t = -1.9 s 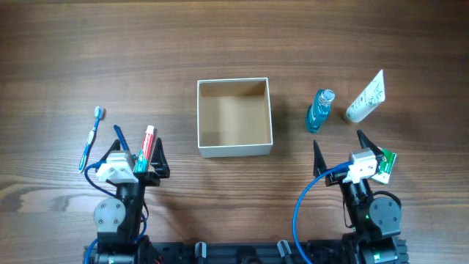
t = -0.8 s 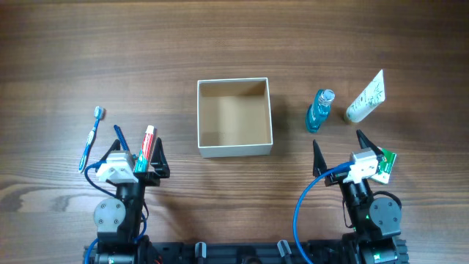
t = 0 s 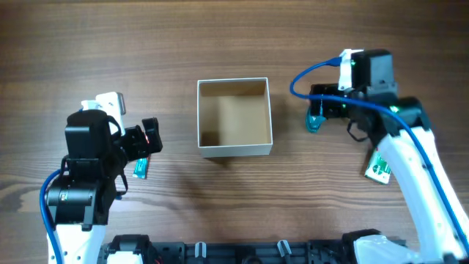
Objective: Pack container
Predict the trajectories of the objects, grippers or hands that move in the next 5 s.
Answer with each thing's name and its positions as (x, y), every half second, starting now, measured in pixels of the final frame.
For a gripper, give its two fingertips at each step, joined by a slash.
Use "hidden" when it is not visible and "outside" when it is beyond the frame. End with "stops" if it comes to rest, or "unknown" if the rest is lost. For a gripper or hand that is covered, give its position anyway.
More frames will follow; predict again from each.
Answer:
blue mouthwash bottle: (320, 111) (320, 111) (271, 70) (248, 81) (224, 92) (215, 96) stops
white lotion tube: hidden (367, 99) hidden hidden (367, 99) (367, 99) (367, 99) (372, 100) (289, 53) (247, 78) (247, 80)
robot's left gripper: (115, 128)/(156, 121) (116, 128)/(156, 122) (106, 132)/(146, 121) (92, 140)/(131, 123) stops
robot's right gripper: (312, 96)/(351, 93) (315, 104)/(327, 104) (272, 65)/(288, 61) (215, 88)/(227, 85) (207, 91)/(232, 85) (330, 46)/(381, 54) (370, 93)/(408, 103) (376, 99)/(379, 100) (289, 60)/(294, 59) (248, 73)/(253, 72) (248, 73)/(264, 70)

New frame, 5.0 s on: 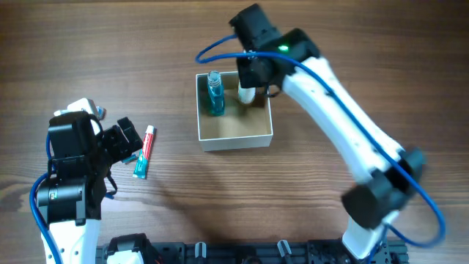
green soap packet: hidden (380, 165) (380, 165) (380, 165) (380, 165) (380, 164) (309, 139) (238, 115) (240, 122) (240, 125) (240, 125)
robot's left gripper: (92, 141)/(131, 125) (92, 141)/(131, 125) (92, 141)/(130, 124) (92, 141)/(130, 124) (92, 141)/(130, 124) (92, 141)/(130, 124) (92, 141)/(130, 124) (92, 141)/(130, 124) (94, 138)/(132, 122) (128, 145)/(162, 136) (132, 152)/(163, 146)
robot's right gripper: (248, 73)/(264, 70) (360, 104)/(391, 125) (388, 154)/(414, 183) (367, 150)/(395, 171) (365, 158)/(387, 174) (371, 160)/(384, 170) (322, 85)/(342, 78) (240, 121)/(247, 105) (306, 80)/(351, 78) (324, 98)/(360, 114) (324, 102)/(359, 118)

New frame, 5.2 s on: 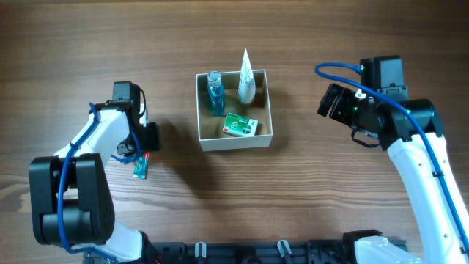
red and teal toothpaste tube: (144, 153) (148, 152) (163, 117) hidden hidden hidden hidden (227, 136) (227, 136) (227, 136) hidden
blue razor: (123, 144) (123, 144) hidden hidden (123, 144) (123, 144) (123, 144) (123, 144) (125, 141) (128, 136) hidden
robot's left gripper: (139, 150)/(157, 147) (144, 149)/(152, 148) (145, 130)/(146, 130) (229, 110)/(229, 110) (229, 101)/(242, 133) (112, 116)/(152, 111) (102, 142)/(132, 124) (110, 145)/(139, 127) (124, 138)/(126, 137) (136, 102)/(137, 102) (236, 110)/(236, 111)

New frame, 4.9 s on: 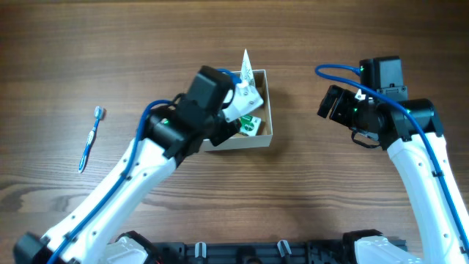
blue and white toothbrush: (91, 139) (91, 139) hidden (91, 139) (92, 139) (96, 139) (99, 139) (115, 124) (138, 100) hidden (235, 126)
robot's left gripper: (232, 110)/(232, 111) (226, 102)/(239, 126) (72, 103)/(112, 95) (80, 134)/(111, 125) (88, 134)/(110, 128) (98, 131)/(100, 131) (98, 136)/(104, 135) (103, 132)/(104, 131) (201, 97)/(201, 98) (243, 118)/(243, 119) (210, 80)/(238, 110)
robot's right gripper: (324, 104)/(359, 120) (324, 104)/(359, 120) (324, 105)/(360, 120) (324, 105)/(360, 120) (324, 106)/(360, 120) (324, 106)/(360, 121) (324, 106)/(360, 121) (324, 106)/(360, 120) (323, 100)/(359, 115) (323, 102)/(359, 116) (322, 97)/(360, 103)

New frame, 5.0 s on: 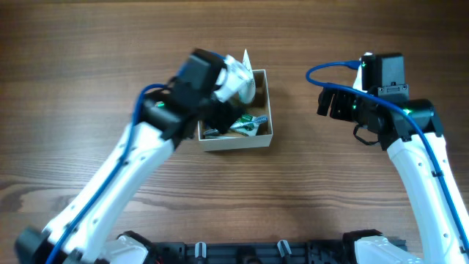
robot's left gripper: (210, 80)/(238, 110) (113, 75)/(155, 77) (114, 141)/(156, 139) (118, 147)/(158, 142) (118, 147)/(158, 142) (118, 147)/(158, 142) (118, 147)/(158, 142) (110, 151)/(149, 146) (114, 141)/(154, 139) stops
robot's right gripper: (322, 97)/(360, 103) (313, 79)/(351, 75) (334, 139)/(376, 136) (333, 144)/(375, 142) (334, 145)/(376, 140) (322, 139)/(361, 133) stops

